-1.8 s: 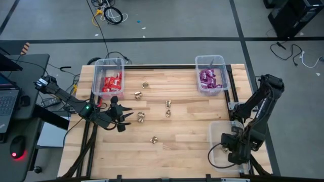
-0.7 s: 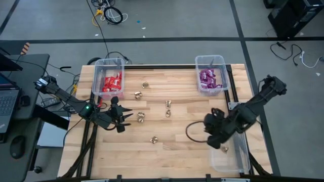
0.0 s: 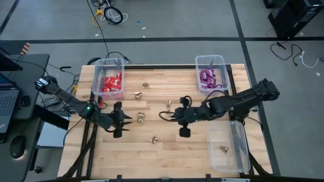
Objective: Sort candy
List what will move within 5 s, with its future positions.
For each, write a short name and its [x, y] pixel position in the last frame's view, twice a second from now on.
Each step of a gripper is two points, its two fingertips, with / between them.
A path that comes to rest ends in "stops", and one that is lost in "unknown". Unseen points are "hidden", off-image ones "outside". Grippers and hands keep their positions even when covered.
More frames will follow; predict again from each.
robot's left gripper: [132, 118]/[132, 122] [137, 125]/[136, 128] [143, 132]/[142, 136] [148, 139]/[147, 143] [149, 141]/[149, 145] [151, 140]/[150, 143] [151, 138]/[151, 142] stops
robot's right gripper: [171, 120]/[171, 118] [162, 122]/[162, 121] [158, 127]/[158, 125] [159, 130]/[159, 129] [158, 134]/[158, 132] [158, 135]/[159, 131] [161, 138]/[162, 135] [161, 140]/[161, 135] [158, 142]/[158, 137] [157, 143]/[157, 137] [155, 144]/[155, 136]

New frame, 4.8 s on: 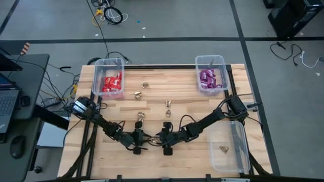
gold wrapped candy: [154, 140] [154, 140] [154, 140] [154, 140] [154, 140] [154, 140] [154, 140] [154, 140] [156, 138] [168, 129] hidden
robot's left gripper: [151, 137]/[151, 140] [151, 137]/[151, 140] [152, 136]/[152, 140] [151, 141]/[151, 144] [151, 138]/[151, 142] [151, 138]/[150, 141] [151, 138]/[150, 141] [151, 138]/[151, 142] [149, 136]/[149, 140] [147, 135]/[146, 139] [146, 133]/[146, 137]
robot's right gripper: [156, 143]/[156, 136] [155, 144]/[155, 136] [156, 144]/[156, 136] [156, 144]/[156, 136] [155, 144]/[155, 136] [156, 143]/[155, 135] [156, 142]/[156, 136] [156, 142]/[156, 138] [157, 140]/[156, 137] [167, 130]/[167, 128] [194, 129]/[194, 127]

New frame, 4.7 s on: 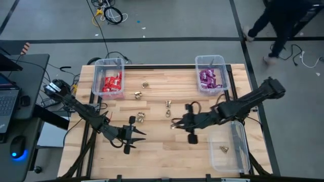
gold wrapped candy: [173, 126] hidden hidden hidden hidden hidden hidden hidden [215, 154] stops
robot's left gripper: [146, 135]/[146, 139] [146, 133]/[146, 136] [146, 131]/[146, 135] [146, 130]/[145, 134] [146, 130]/[145, 134] [146, 130]/[145, 133] [146, 124]/[147, 128] [148, 107]/[148, 110] [144, 112]/[143, 115] [146, 109]/[146, 112] [148, 108]/[147, 111]
robot's right gripper: [176, 127]/[176, 125] [205, 132]/[205, 130] [227, 136]/[227, 135] [227, 141]/[228, 140] [224, 147]/[226, 145] [224, 150]/[226, 147] [212, 141]/[215, 139] [183, 117]/[185, 113] [169, 110]/[171, 107] [167, 112]/[170, 110] [166, 114]/[170, 111]

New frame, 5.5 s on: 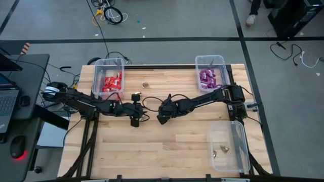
robot's right gripper: [165, 114]/[169, 112] [167, 114]/[169, 113] [167, 115]/[169, 114] [168, 115]/[168, 115] [176, 113]/[176, 113] [208, 126]/[208, 126] [222, 132]/[222, 132] [223, 143]/[223, 142] [224, 145]/[224, 145] [223, 142]/[223, 142] [210, 141]/[210, 141]

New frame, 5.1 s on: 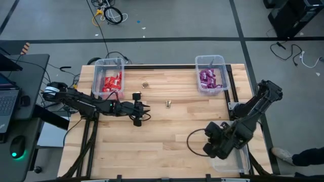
robot's left gripper: [150, 107]/[150, 110] [150, 107]/[150, 110] [150, 107]/[150, 110] [150, 107]/[150, 110] [150, 108]/[150, 112] [135, 119]/[134, 122] [135, 120]/[134, 123] [138, 119]/[137, 124] [139, 117]/[138, 123] stops
robot's right gripper: [210, 141]/[210, 141] [227, 138]/[227, 138] [220, 143]/[220, 143] [220, 143]/[220, 142] [217, 140]/[218, 139] [196, 122]/[197, 121] [187, 119]/[187, 118] stops

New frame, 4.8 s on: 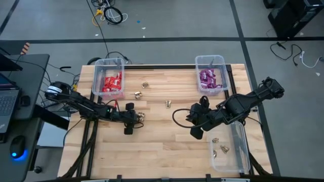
gold wrapped candy: [140, 120] [141, 120] [148, 119] [157, 115] [161, 112] [161, 111] [161, 111] [161, 112] [163, 111] [167, 109] [178, 107]
robot's left gripper: [141, 118]/[140, 123] [141, 119]/[141, 121] [145, 119]/[145, 120] [158, 115]/[158, 116] [160, 111]/[160, 112] [160, 110]/[160, 111] [160, 110]/[160, 111] [160, 110]/[160, 111] [160, 109]/[160, 112] [158, 103]/[159, 110] [156, 105]/[156, 112]
robot's right gripper: [186, 119]/[187, 118] [186, 120]/[186, 118] [184, 120]/[184, 118] [174, 121]/[174, 119] [166, 117]/[167, 113] [162, 115]/[163, 108] [160, 113]/[162, 108] [161, 112]/[161, 110] [161, 112]/[161, 111] [162, 111]/[162, 111] [180, 108]/[180, 108]

